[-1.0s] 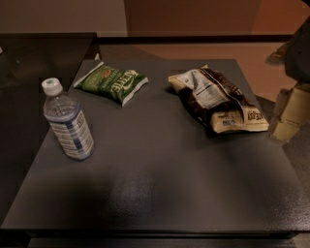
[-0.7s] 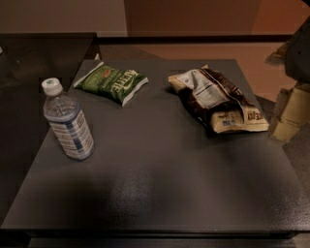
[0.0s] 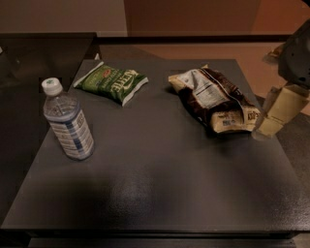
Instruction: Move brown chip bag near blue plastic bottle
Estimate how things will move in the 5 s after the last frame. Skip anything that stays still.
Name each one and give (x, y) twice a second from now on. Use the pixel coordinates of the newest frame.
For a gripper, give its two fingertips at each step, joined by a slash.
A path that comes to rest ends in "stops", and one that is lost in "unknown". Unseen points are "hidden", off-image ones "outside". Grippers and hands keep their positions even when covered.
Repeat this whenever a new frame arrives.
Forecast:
brown chip bag: (217, 102) (217, 102) (217, 102) (217, 102) (217, 102) (216, 102) (214, 101) (212, 101) (207, 100) (198, 98) (185, 101)
robot gripper: (258, 138)/(265, 60) (243, 127)/(262, 59) (233, 118)/(262, 62) (225, 111)/(254, 65) (219, 115)/(245, 73) (214, 118)/(237, 81) (211, 117)/(229, 88) (207, 116)/(221, 95) (204, 112)/(213, 100) (198, 110)/(205, 99) (186, 113)/(193, 102)

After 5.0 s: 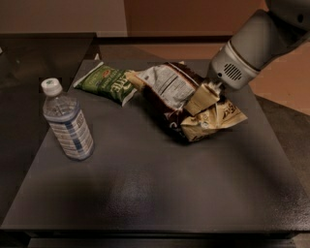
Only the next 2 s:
brown chip bag: (185, 101) (168, 111) (151, 121) (142, 126) (136, 131)
robot gripper: (186, 113)/(193, 102) (169, 123)/(176, 111) (153, 133)/(159, 121) (143, 137)/(152, 122) (136, 144)/(149, 116)

